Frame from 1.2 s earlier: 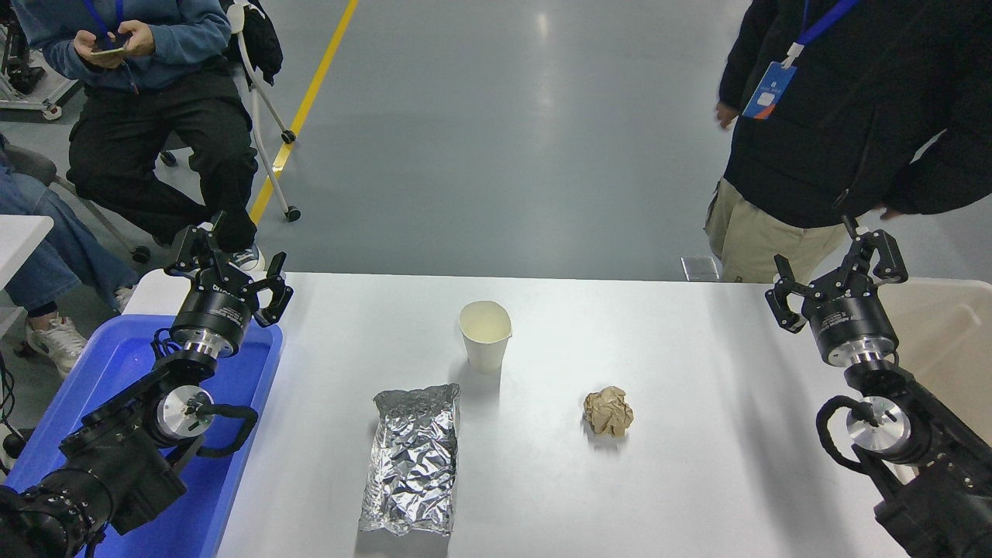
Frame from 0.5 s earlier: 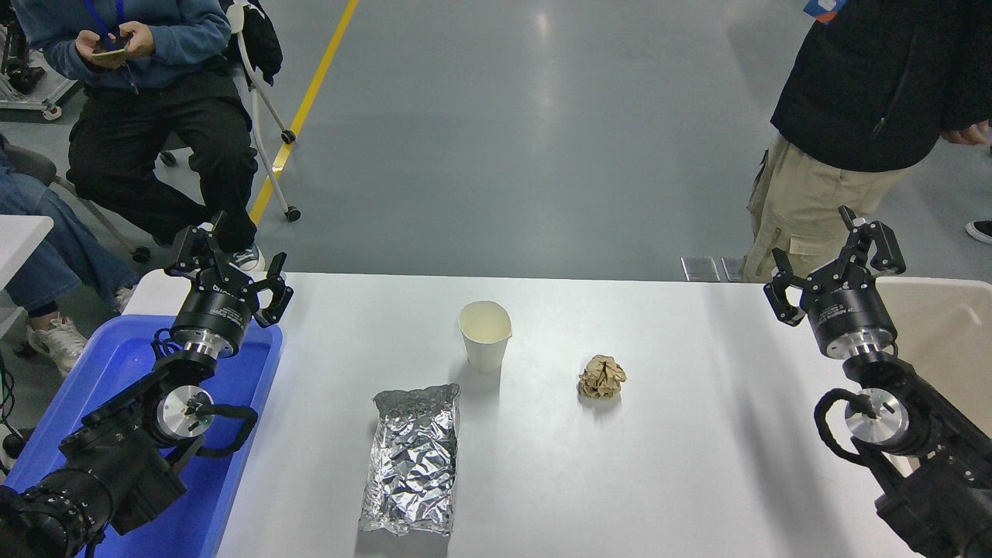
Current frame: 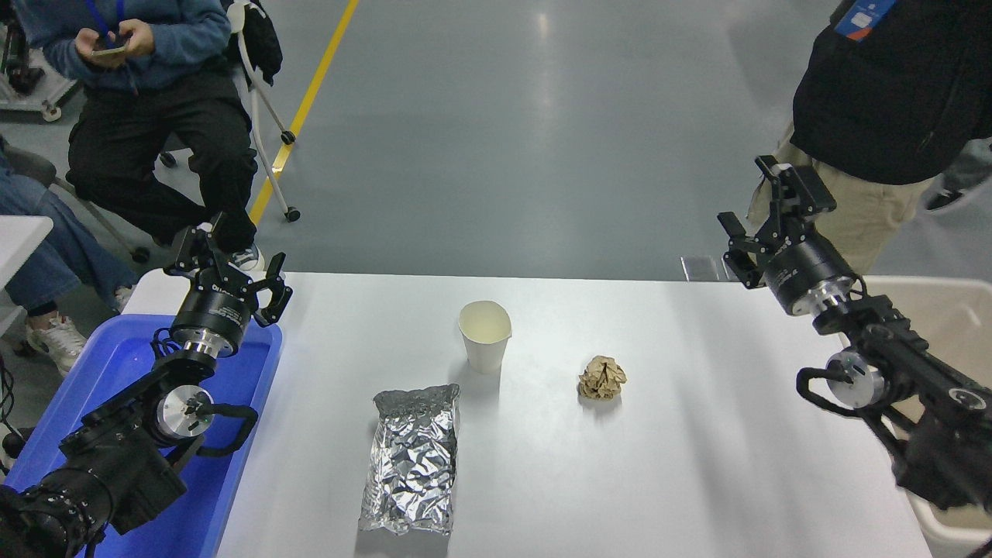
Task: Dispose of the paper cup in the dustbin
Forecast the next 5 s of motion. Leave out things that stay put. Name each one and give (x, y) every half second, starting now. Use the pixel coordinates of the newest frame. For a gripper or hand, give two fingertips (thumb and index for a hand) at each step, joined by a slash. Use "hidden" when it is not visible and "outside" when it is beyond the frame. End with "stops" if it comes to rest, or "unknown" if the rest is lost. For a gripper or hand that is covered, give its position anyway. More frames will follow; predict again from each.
robot's right gripper: (755, 148)/(721, 201) (605, 166)/(625, 205) (539, 219)/(588, 238) (476, 277)/(532, 275) (505, 281)/(560, 279) (491, 287)/(545, 294) (474, 328)/(526, 335) (474, 327)/(526, 336) (496, 330)/(505, 332) (496, 332)/(496, 332) (474, 327)/(526, 334)

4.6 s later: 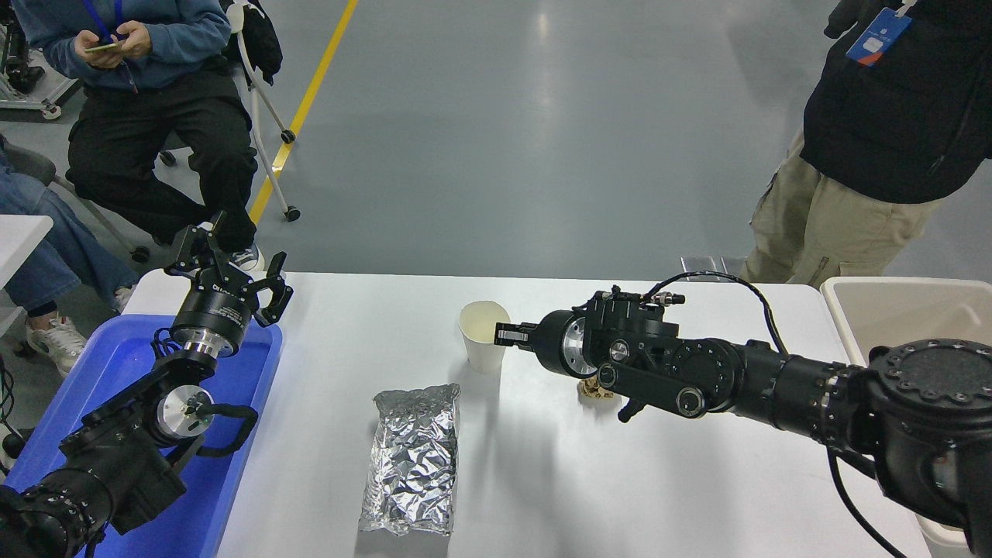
white paper cup: (485, 335) (485, 335) (485, 335) (485, 335) (492, 347) (500, 362) stops
standing person's hand, left in image: outside outside outside (587, 231)/(573, 239) (540, 288)/(521, 291) (547, 292)/(528, 292) outside outside outside outside outside
robot's right gripper: (492, 331)/(499, 332) (474, 326)/(526, 334) (484, 316)/(535, 330) (495, 308)/(540, 333) (505, 320)/(505, 320) (500, 319)/(500, 319) (481, 306)/(528, 327) (480, 283)/(523, 312) (481, 201)/(511, 247) (575, 137)/(585, 194) (716, 165)/(695, 218)

